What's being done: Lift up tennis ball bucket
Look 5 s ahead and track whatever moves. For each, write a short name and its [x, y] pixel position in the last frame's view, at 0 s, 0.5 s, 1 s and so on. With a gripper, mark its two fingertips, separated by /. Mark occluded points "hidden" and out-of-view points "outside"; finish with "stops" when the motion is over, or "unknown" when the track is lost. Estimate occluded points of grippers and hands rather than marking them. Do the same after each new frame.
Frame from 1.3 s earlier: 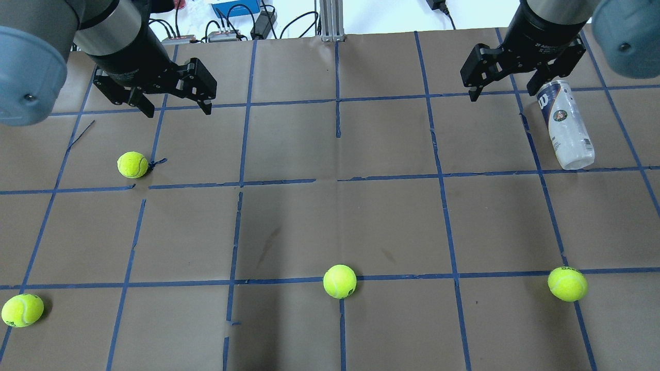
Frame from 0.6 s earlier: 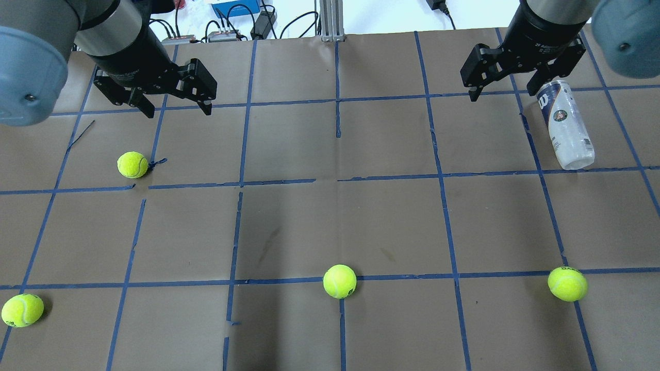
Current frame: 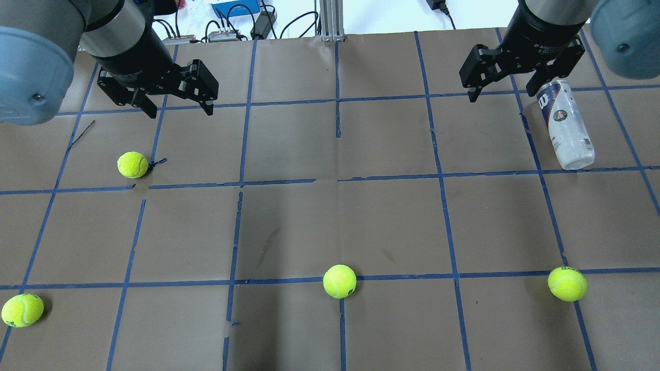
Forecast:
white and blue tennis ball can: [565, 125] [565, 125] [565, 125] [565, 125] [565, 125] [565, 125] [564, 126] [563, 127] [559, 126] [536, 123] [469, 125]
robot's right gripper: [473, 97]/[527, 92] [472, 96]/[526, 91] [511, 83]/[564, 82] [562, 75]/[609, 77] [560, 78]/[600, 79] [549, 76]/[585, 78] [538, 85]/[574, 87] [530, 101]/[565, 103] [534, 100]/[562, 101] [525, 96]/[545, 96] [463, 87]/[481, 84]

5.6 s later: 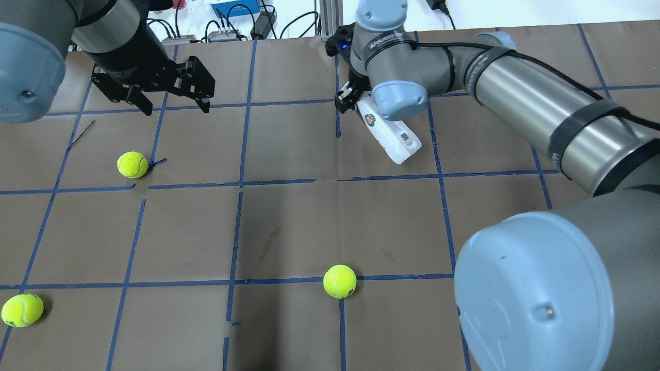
white and blue tennis ball can: [387, 127] [319, 141] [307, 141] [302, 138] [298, 136] [297, 130] [297, 124] [297, 123] [297, 123] [295, 118] [292, 113]
robot's left gripper: [153, 111]/[205, 108] [154, 112]/[206, 109] [154, 112]/[206, 110] [158, 117]/[209, 114] [169, 123]/[218, 117] [186, 137]/[223, 121] [208, 108]/[232, 90] [225, 101]/[243, 82] [246, 117]/[260, 96] [263, 122]/[274, 106] [270, 107]/[271, 104]
robot's right gripper: [332, 115]/[346, 102] [274, 148]/[278, 130] [268, 177]/[270, 154] [281, 165]/[291, 131] [340, 129]/[358, 97] [386, 116]/[415, 88] [416, 116]/[453, 93] [432, 113]/[477, 98] [441, 121]/[492, 114] [448, 119]/[500, 114] [472, 116]/[527, 114]

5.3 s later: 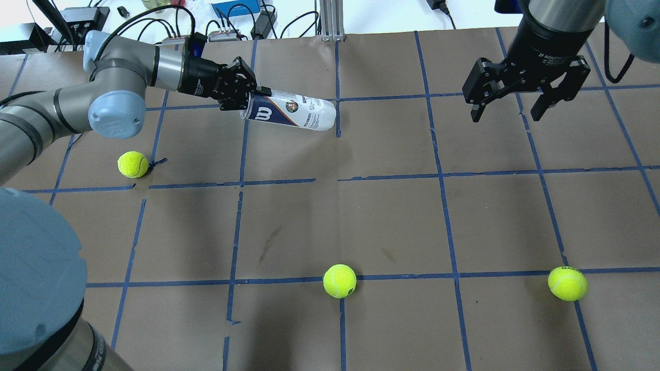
white and blue tennis ball can: [290, 109] [274, 103] [265, 106] [270, 123] [274, 137] stops
robot's left gripper: [269, 91]/[270, 89] [273, 82]/[275, 81] [269, 86]/[272, 86] [283, 108]/[286, 109] [285, 123]/[288, 123] [274, 111]/[298, 115] [229, 92]/[275, 94] [187, 108]/[237, 106] [172, 114]/[223, 111] [168, 112]/[219, 109] [167, 111]/[219, 107]
robot's right gripper: [476, 119]/[531, 118] [476, 116]/[531, 115] [478, 115]/[533, 114] [478, 115]/[533, 115] [476, 114]/[531, 113] [455, 110]/[508, 107] [452, 113]/[504, 106] [457, 97]/[511, 93] [459, 99]/[512, 96] [462, 94]/[516, 91] [469, 89]/[523, 86]

